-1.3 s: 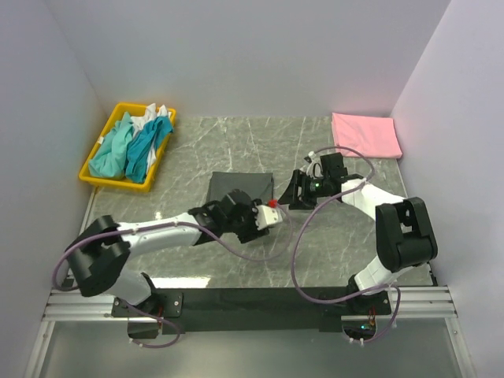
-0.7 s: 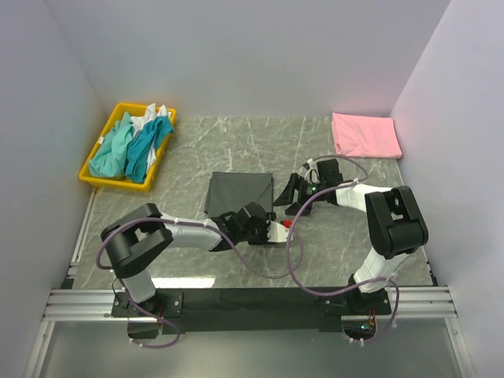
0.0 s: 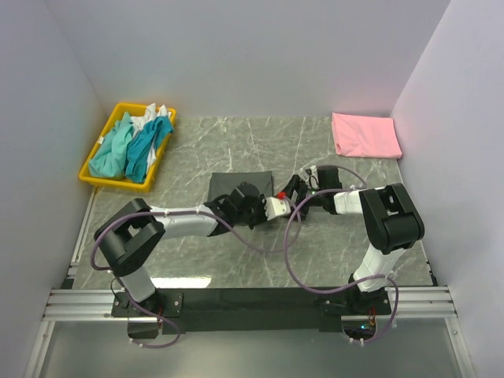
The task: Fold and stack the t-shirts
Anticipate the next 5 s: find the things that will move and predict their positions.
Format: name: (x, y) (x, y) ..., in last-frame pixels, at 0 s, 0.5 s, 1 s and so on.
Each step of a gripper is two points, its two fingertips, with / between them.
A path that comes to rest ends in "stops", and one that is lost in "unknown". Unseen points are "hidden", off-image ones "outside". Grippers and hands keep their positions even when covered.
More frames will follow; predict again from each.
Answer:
dark grey folded t-shirt: (241, 195) (244, 197) (246, 198) (257, 189) (286, 172) (323, 150) (336, 133) (344, 126) (353, 123) (360, 121) (363, 130)
robot's left gripper: (269, 215)/(269, 215) (271, 210)/(271, 210) (273, 207)/(273, 207) (273, 202)/(274, 206) (231, 174)/(247, 192) (223, 180)/(240, 197) stops
robot's right gripper: (270, 202)/(280, 214) (261, 192)/(269, 207) (261, 183)/(266, 193) (264, 186)/(264, 186) (303, 152)/(303, 152) (333, 134)/(333, 134) (343, 110)/(343, 110) (352, 108)/(352, 108) (363, 99)/(363, 99) (373, 100)/(373, 100) (373, 112)/(373, 112)

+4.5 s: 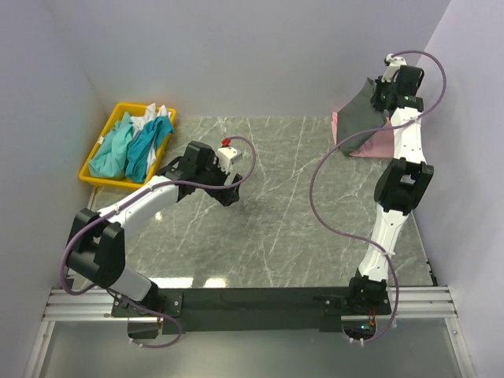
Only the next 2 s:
dark grey folded t-shirt: (360, 120) (363, 130) (363, 132) stops
robot's left gripper: (222, 183)/(239, 199) (223, 182)/(240, 197) (223, 184)/(239, 199) (222, 182)/(239, 196) (217, 175)/(236, 185)
robot's right gripper: (372, 100)/(372, 100) (373, 112)/(373, 112) (373, 112)/(383, 110) (364, 107)/(376, 105) (327, 127)/(340, 125)

